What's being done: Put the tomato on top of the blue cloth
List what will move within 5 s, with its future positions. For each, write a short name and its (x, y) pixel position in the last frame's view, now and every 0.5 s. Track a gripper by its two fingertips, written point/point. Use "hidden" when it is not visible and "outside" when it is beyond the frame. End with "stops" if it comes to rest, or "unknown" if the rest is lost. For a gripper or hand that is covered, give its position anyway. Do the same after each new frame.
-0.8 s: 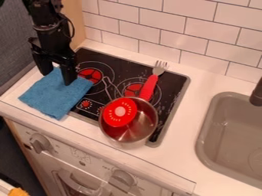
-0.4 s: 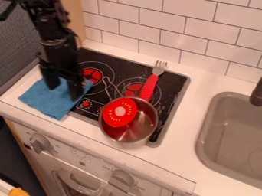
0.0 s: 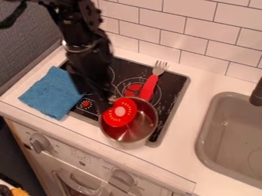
red toy tomato half: (120, 113) (120, 113) (120, 113) (119, 115) (108, 117) (105, 116) (111, 82) (106, 72) (63, 57) (32, 69) (35, 78)
small steel pot: (128, 121) (128, 121) (128, 121) (129, 118) (119, 116) (116, 121) (123, 117) stops
black robot gripper: (81, 92)/(104, 112) (102, 101)/(124, 118) (116, 102)/(137, 119) (116, 107)/(137, 122) (103, 113)/(124, 127) (102, 112)/(118, 125) (108, 76)/(125, 89) (103, 65)/(122, 75) (60, 52)/(76, 62) (28, 64)/(44, 74) (30, 72)/(46, 82)

